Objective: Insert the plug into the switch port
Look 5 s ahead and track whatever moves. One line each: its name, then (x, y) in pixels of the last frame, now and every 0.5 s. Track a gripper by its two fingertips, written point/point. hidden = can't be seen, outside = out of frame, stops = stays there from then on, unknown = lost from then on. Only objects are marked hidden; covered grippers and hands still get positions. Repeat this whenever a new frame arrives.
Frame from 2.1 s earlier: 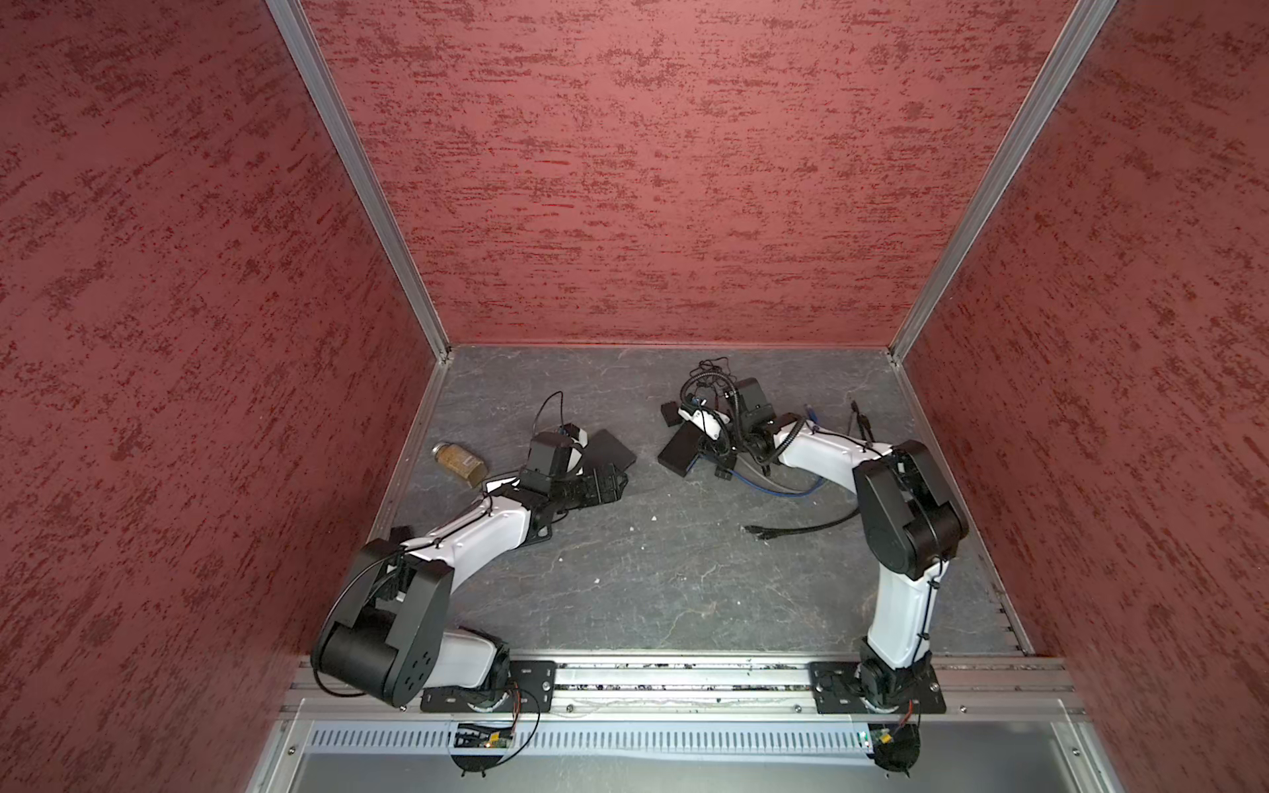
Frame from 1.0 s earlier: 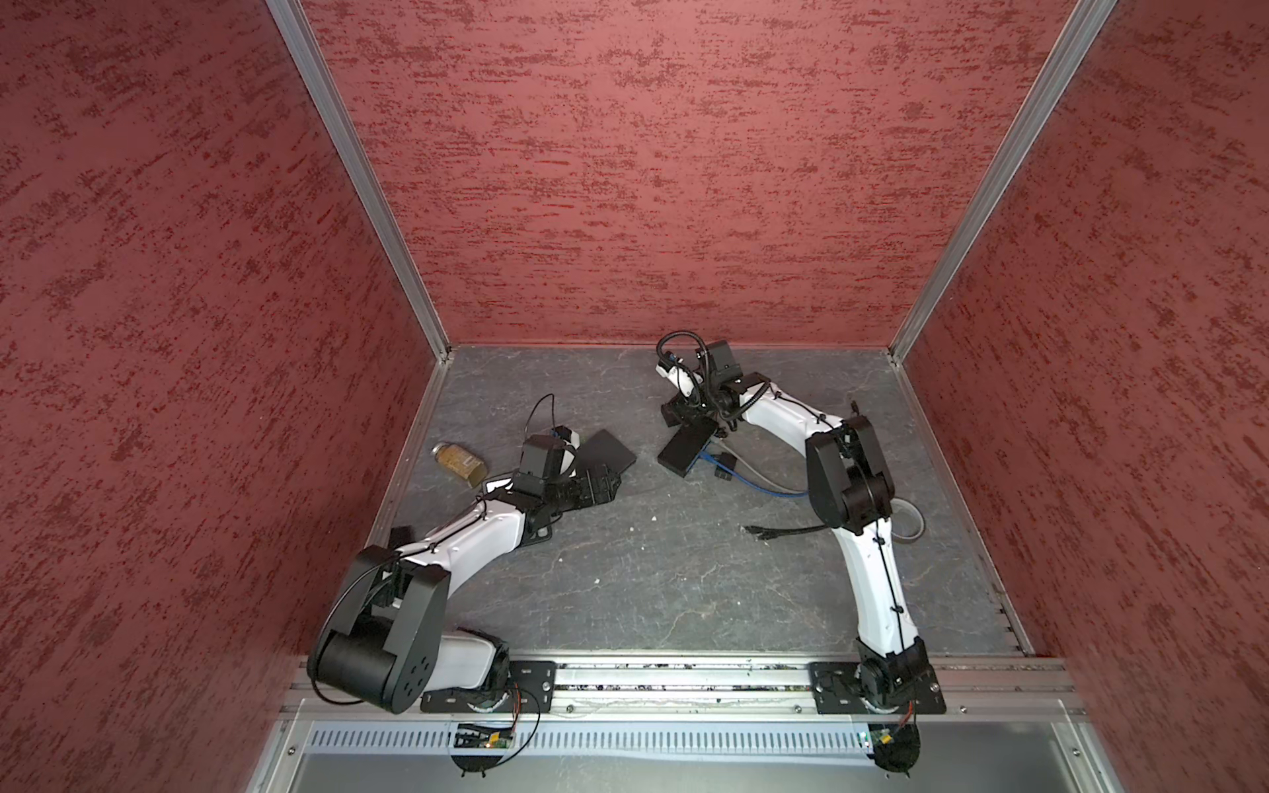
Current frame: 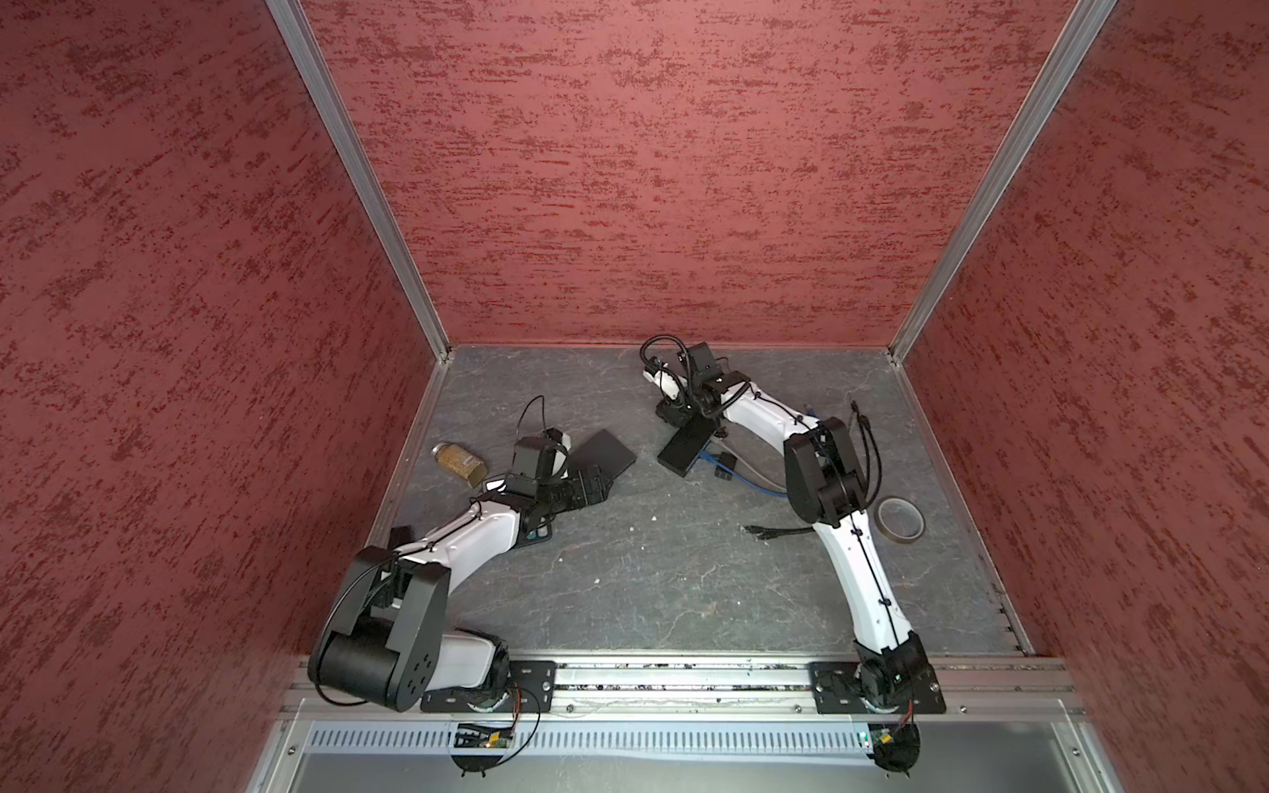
small black power adapter: (670, 412) (672, 416) (672, 414) (666, 418) (673, 478) (674, 490) stops
thin tangled black cord: (706, 379) (706, 379) (706, 379) (699, 383) (685, 394) stops
robot's right gripper: (662, 412)/(676, 396) (667, 418)/(682, 402) (661, 413)/(669, 403) (648, 402)/(655, 389) (652, 474)/(657, 460) (655, 489)/(663, 477) (650, 487)/(662, 469) (642, 402)/(659, 387) (675, 391)/(692, 382) stops

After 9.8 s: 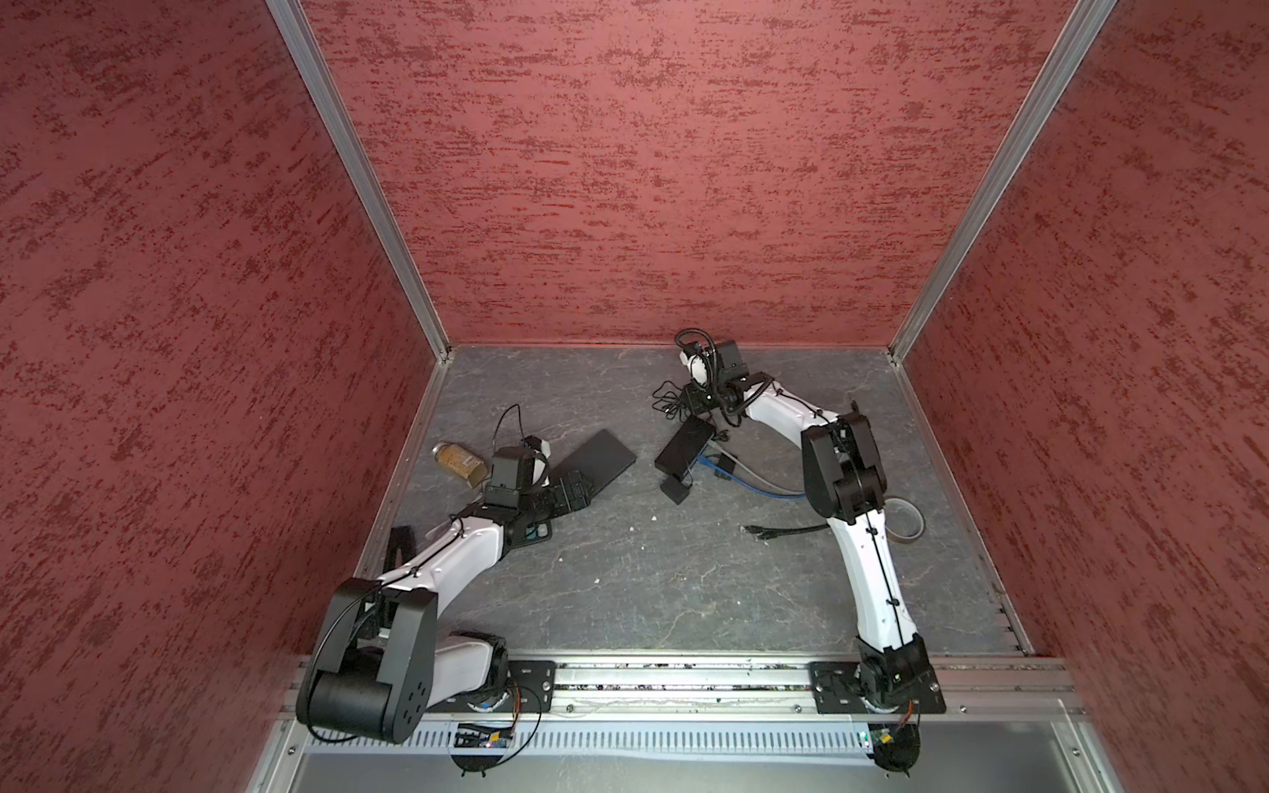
robot's left gripper: (554, 497)/(592, 485) (554, 497)/(592, 485) (554, 498)/(592, 486) (554, 498)/(592, 486) (554, 497)/(593, 487) (576, 479)/(619, 481) (610, 480)/(649, 496) (628, 474)/(662, 494) (642, 468)/(668, 485) (653, 475)/(669, 487) (660, 484)/(663, 487)
robot's right gripper: (685, 397)/(695, 393) (687, 394)/(690, 393) (687, 396)/(688, 396) (693, 379)/(693, 379) (687, 397)/(688, 396) (681, 451)/(682, 450) (686, 467)/(687, 465) (683, 471)/(684, 470) stops

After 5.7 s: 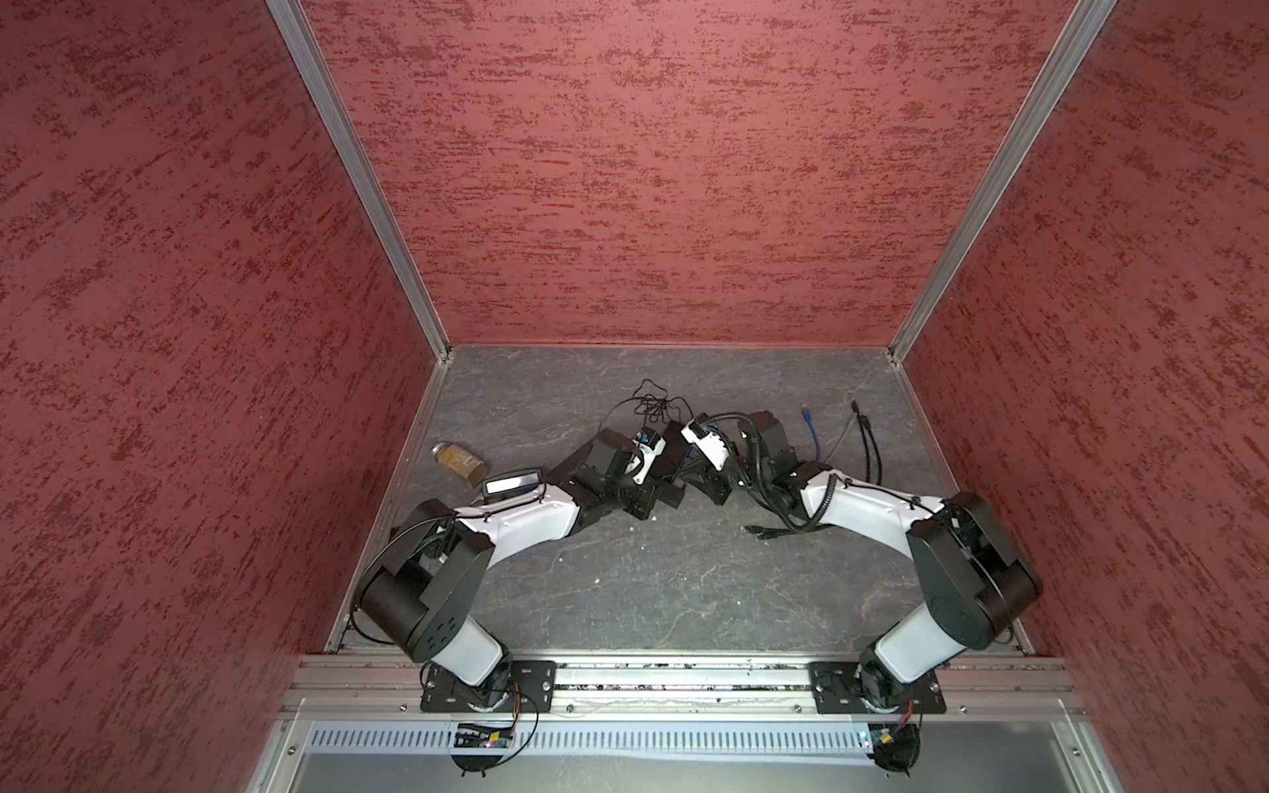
flat dark gray box: (593, 468) (593, 468) (593, 468) (593, 468) (593, 468) (593, 468) (593, 468) (593, 468) (605, 482) (625, 490) (625, 490)
robot's left gripper: (658, 488)/(661, 489) (659, 479)/(662, 480) (674, 470)/(677, 471) (677, 466)/(680, 467) (656, 458)/(691, 478) (585, 464)/(629, 472) (551, 465)/(594, 457) (555, 462)/(596, 452) (577, 482)/(620, 475) (599, 499)/(643, 496) (623, 474)/(667, 487)
robot's right gripper: (679, 475)/(683, 468) (676, 466)/(684, 463) (674, 464)/(682, 464) (671, 457)/(676, 458) (670, 450)/(671, 450) (672, 438)/(673, 438) (674, 442)/(676, 441) (674, 446)/(676, 446) (673, 450)/(675, 450) stops

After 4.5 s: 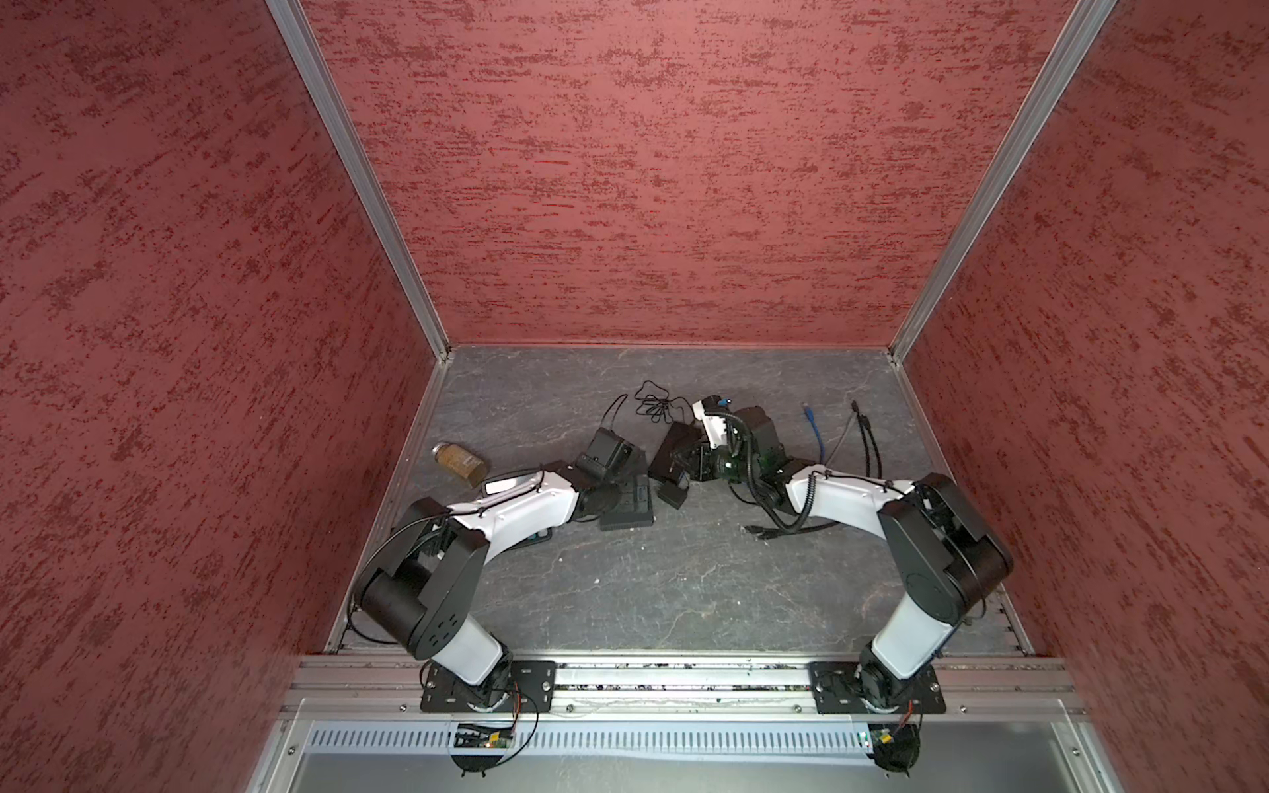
robot's left gripper: (599, 499)/(643, 496) (623, 474)/(667, 487) (657, 467)/(677, 476) (669, 465)/(673, 467) (664, 465)/(666, 466) (659, 472)/(661, 474) (659, 479)/(661, 481) (661, 494)/(662, 496) stops
robot's right gripper: (672, 454)/(674, 453) (669, 457)/(672, 457) (667, 458)/(670, 457) (667, 457)/(670, 457) (664, 460)/(671, 458) (687, 480)/(695, 467) (681, 475)/(684, 452) (678, 494)/(675, 475) (674, 493)/(671, 481) (668, 494)/(666, 485) (665, 493)/(665, 490)

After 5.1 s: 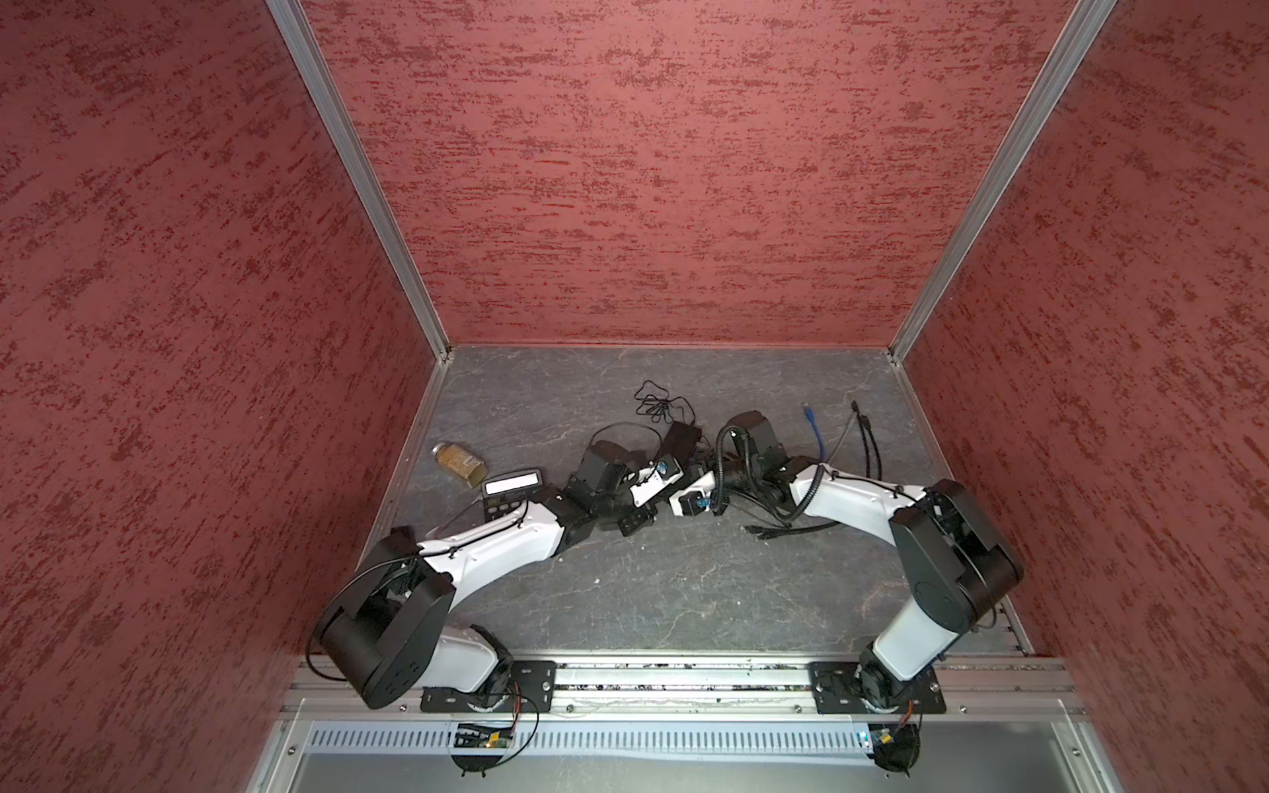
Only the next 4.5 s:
black network switch: (676, 450) (676, 450) (676, 450) (676, 450) (676, 450) (676, 451) (673, 460) (662, 474) stops
flat dark gray box: (625, 490) (625, 490) (625, 490) (625, 490) (625, 490) (606, 491) (586, 502) stops
robot's left gripper: (660, 494)/(661, 497) (626, 454)/(649, 479) (609, 439)/(636, 454) (624, 445)/(650, 461) (624, 435)/(649, 449) (596, 447)/(622, 461) (572, 461)/(600, 472) (574, 463)/(602, 471) (579, 464)/(607, 471) (581, 463)/(613, 468)
robot's right gripper: (665, 493)/(664, 490) (670, 506)/(670, 504) (672, 507)/(672, 505) (677, 502)/(677, 500) (676, 504)/(677, 503) (667, 514)/(668, 512) (640, 539)/(640, 537) (603, 546)/(604, 544) (601, 551)/(602, 549) (634, 547)/(634, 545)

